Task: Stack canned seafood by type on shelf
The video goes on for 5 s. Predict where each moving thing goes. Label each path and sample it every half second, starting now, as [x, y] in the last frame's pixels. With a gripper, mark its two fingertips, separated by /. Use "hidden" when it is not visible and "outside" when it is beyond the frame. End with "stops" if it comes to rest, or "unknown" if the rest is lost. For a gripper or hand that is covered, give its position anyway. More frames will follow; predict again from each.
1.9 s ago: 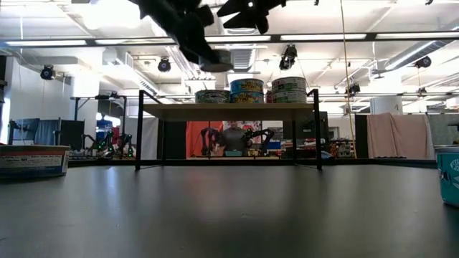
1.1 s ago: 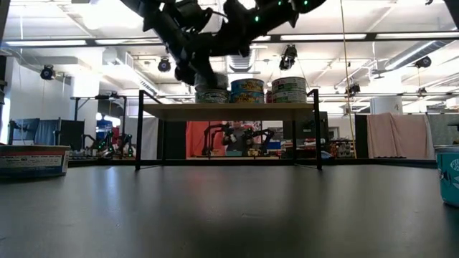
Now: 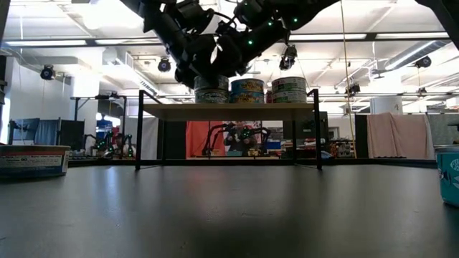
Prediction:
green-label seafood can: [212, 83] [213, 85] [211, 84] [208, 83] [206, 81] [211, 83] [209, 85] [207, 86] [207, 86] [187, 87] [180, 89]
green-label seafood can: [212, 97] [213, 98] [211, 98] [208, 97] [206, 96] [211, 97] [209, 98] [207, 99] [207, 99] [187, 100] [180, 102]
left gripper: [219, 87]/[203, 90] [220, 89]/[204, 91] [217, 88]/[201, 91] [212, 87]/[197, 89] [209, 85]/[195, 88] [202, 86]/[196, 88] [204, 58]/[200, 57] [213, 42]/[209, 43] [220, 77]/[217, 77] [198, 83]/[195, 84] [188, 84]/[185, 84]
right gripper: [203, 81]/[208, 84] [205, 83]/[210, 86] [202, 83]/[207, 86] [200, 82]/[205, 85] [199, 80]/[204, 83] [202, 83]/[207, 86] [199, 83]/[204, 86] [213, 47]/[219, 53] [240, 34]/[246, 39] [243, 39]/[250, 42] [245, 39]/[252, 42]

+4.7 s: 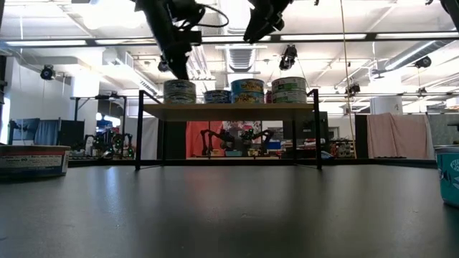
green-label seafood can: [179, 87] [181, 90] [183, 93] [184, 94] [185, 95] [186, 96] stops
left gripper: [189, 86]/[186, 86] [188, 82]/[185, 82] [186, 79]/[183, 79] [182, 80]/[179, 80] [179, 83]/[177, 83] [178, 83]/[176, 83] [177, 84]/[174, 84] [134, 64]/[130, 64] [82, 58]/[76, 58] [30, 122]/[26, 121] [53, 143]/[49, 141]
right gripper: [244, 40]/[251, 43] [245, 37]/[252, 42] [247, 35]/[253, 41] [247, 33]/[252, 40] [245, 30]/[251, 38] [244, 27]/[250, 35] [243, 23]/[250, 33] outside outside outside outside

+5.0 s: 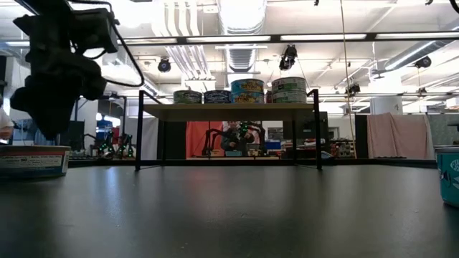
blue and red seafood can: [30, 162] [57, 162] [74, 163] [78, 163] [100, 162] [136, 162] [151, 162] stops
left gripper: [53, 143]/[49, 141] [65, 121]/[57, 118] [61, 119]/[51, 116] [33, 147]/[26, 144] [39, 148]/[33, 146] [68, 132]/[63, 131] [33, 118]/[41, 118] [17, 118]/[46, 126] [39, 127]/[81, 137] [57, 144]/[96, 147] [72, 163]/[104, 156]
right gripper: outside outside outside outside outside outside [318, 13]/[323, 15] [279, 50]/[284, 51] [242, 91]/[253, 94] [223, 119]/[234, 122] [207, 144]/[216, 145]

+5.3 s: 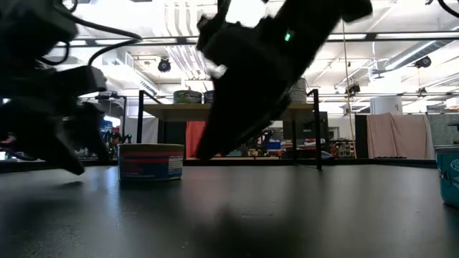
blue and red seafood can: [151, 162] [151, 162] [151, 161] [152, 160] [152, 159] [150, 159] [148, 157] [156, 119] [169, 45] [183, 36] [177, 47]
left gripper: [81, 173]/[109, 162] [118, 172]/[134, 163] [124, 174]/[142, 164] [122, 176]/[146, 165] [120, 178]/[149, 166] [119, 180]/[146, 167] [113, 182]/[142, 167] [82, 138]/[108, 135] [94, 69]/[91, 52] [91, 22]/[61, 23] outside
right gripper: [198, 159]/[205, 160] [148, 178]/[191, 172] [132, 183]/[185, 175] [124, 184]/[181, 177] [116, 186]/[177, 178] [109, 181]/[176, 178] [102, 181]/[168, 180] [113, 138]/[180, 143] [138, 57]/[189, 73] [161, 42]/[200, 57] [158, 51]/[193, 64]

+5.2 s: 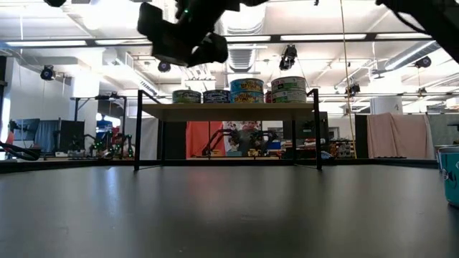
blue and red seafood can: [172, 52] [169, 71] [169, 79] [172, 81] [176, 84] [174, 89] [176, 93] [178, 95] [175, 96] stops
left gripper: outside [95, 5]/[64, 20] [126, 10]/[89, 30] [152, 39]/[119, 47] [171, 82]/[143, 74] [169, 92]/[156, 89] [167, 96]/[158, 95] [170, 96]/[156, 97] [174, 94]/[156, 96] [165, 95]/[152, 92] [165, 64]/[147, 74]
right gripper: [155, 54]/[188, 67] [151, 78]/[184, 84] [151, 87]/[184, 93] [154, 89]/[186, 94] [159, 92]/[190, 96] [157, 97]/[189, 100] [159, 101]/[190, 103] [163, 103]/[193, 105] [162, 103]/[194, 104] [160, 94]/[193, 97] [159, 58]/[191, 67]

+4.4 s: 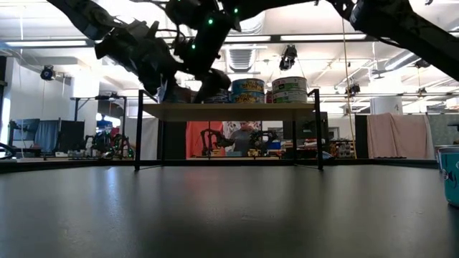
left gripper: [165, 101]/[153, 96] [165, 70]/[148, 77] [165, 40]/[142, 59] [165, 21]/[138, 47] outside outside outside outside outside outside outside
right gripper: [160, 102]/[193, 103] [159, 65]/[191, 73] [158, 28]/[189, 44] [158, 6]/[188, 26] outside outside outside outside [301, 7]/[346, 6] [299, 33]/[347, 34] [298, 58]/[349, 62]

